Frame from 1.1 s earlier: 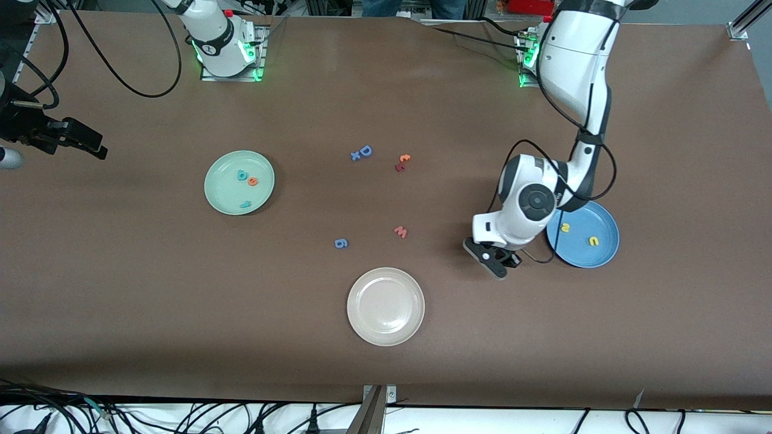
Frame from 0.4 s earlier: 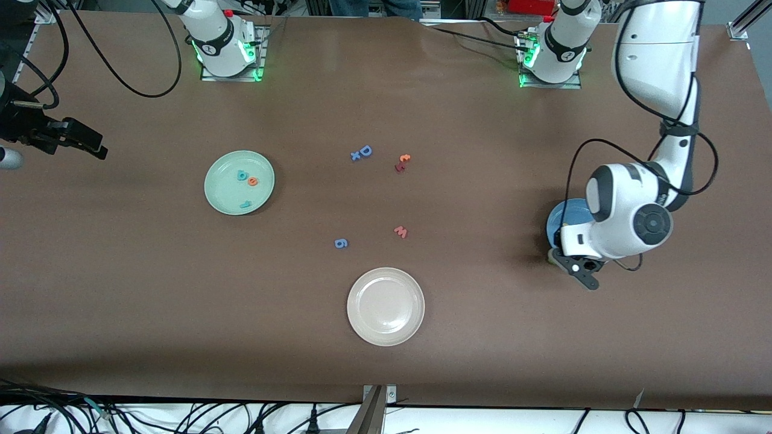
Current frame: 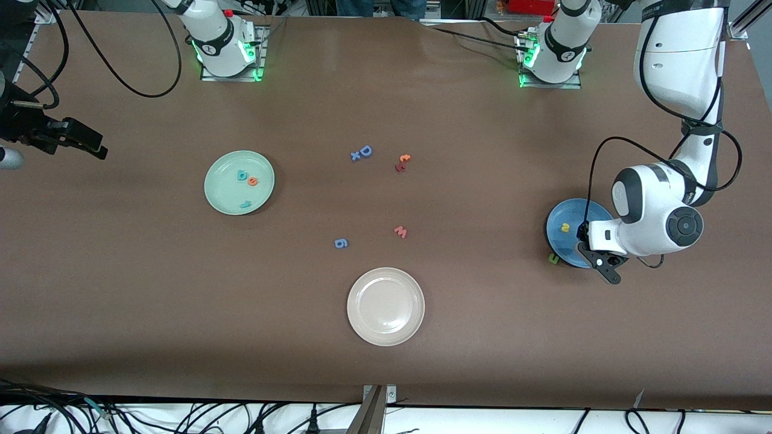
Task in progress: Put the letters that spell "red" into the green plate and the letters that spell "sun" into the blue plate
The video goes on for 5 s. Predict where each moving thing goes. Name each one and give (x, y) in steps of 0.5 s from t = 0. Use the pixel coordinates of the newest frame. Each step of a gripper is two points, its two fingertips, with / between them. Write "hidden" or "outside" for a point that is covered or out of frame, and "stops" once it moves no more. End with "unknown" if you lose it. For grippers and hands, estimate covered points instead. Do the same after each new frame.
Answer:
robot's left gripper: (579, 242)/(587, 249) (569, 240)/(581, 252) (562, 236)/(586, 259) (523, 234)/(550, 253) (516, 240)/(541, 262) (536, 241)/(559, 265) (541, 240)/(564, 263) (542, 244)/(560, 263) (547, 252)/(555, 260) (544, 254)/(553, 262) (569, 237)/(577, 246)

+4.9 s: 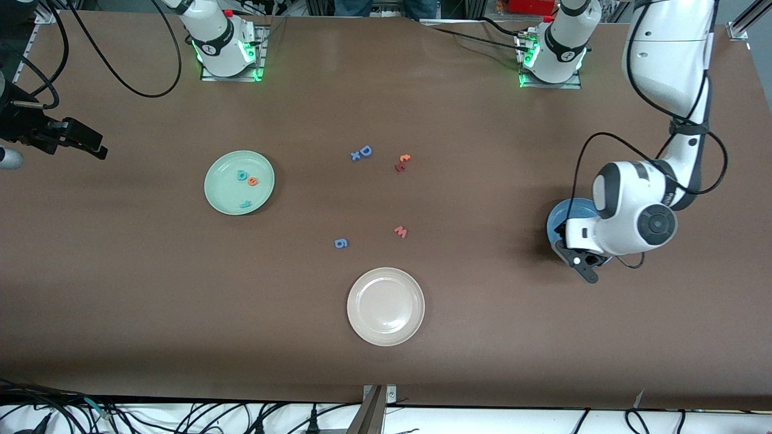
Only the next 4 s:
robot's left gripper: (564, 240)/(572, 248) (577, 223)/(586, 233) (589, 235)/(614, 263) (617, 217)/(653, 243) (600, 193)/(642, 208) (606, 194)/(649, 208) (614, 199)/(657, 213) (617, 210)/(661, 218) (617, 212)/(661, 219)

